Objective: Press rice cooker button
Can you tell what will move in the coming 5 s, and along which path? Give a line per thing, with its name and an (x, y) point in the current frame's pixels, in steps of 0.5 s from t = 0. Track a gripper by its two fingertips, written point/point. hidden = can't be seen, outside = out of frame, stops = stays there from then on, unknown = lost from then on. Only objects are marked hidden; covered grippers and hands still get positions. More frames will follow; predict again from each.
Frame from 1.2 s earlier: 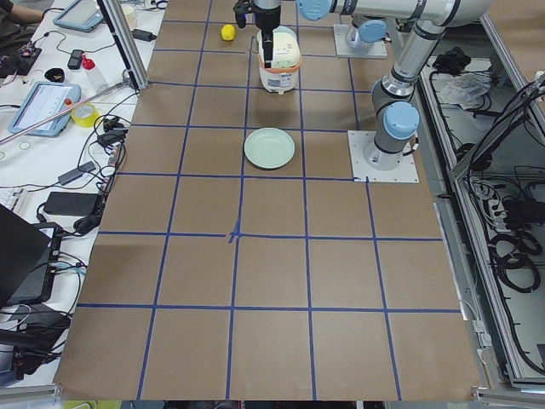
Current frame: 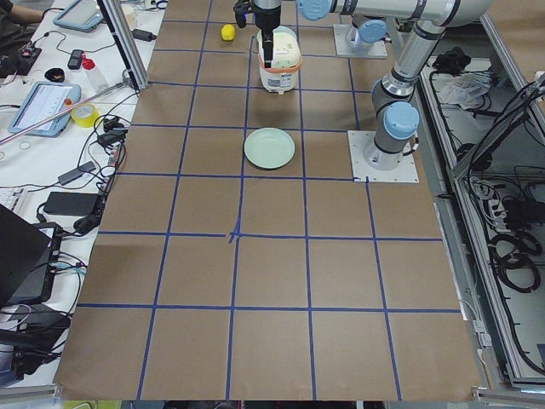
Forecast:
right gripper: (268, 23)/(268, 20) (269, 23)/(269, 20) (269, 22)/(269, 21) (272, 24)/(272, 22) (274, 26)/(274, 24) (276, 28)/(276, 26) (276, 32)/(276, 31) (277, 36)/(277, 34) (276, 33)/(276, 31) (275, 29)/(275, 27) (273, 26)/(273, 24)

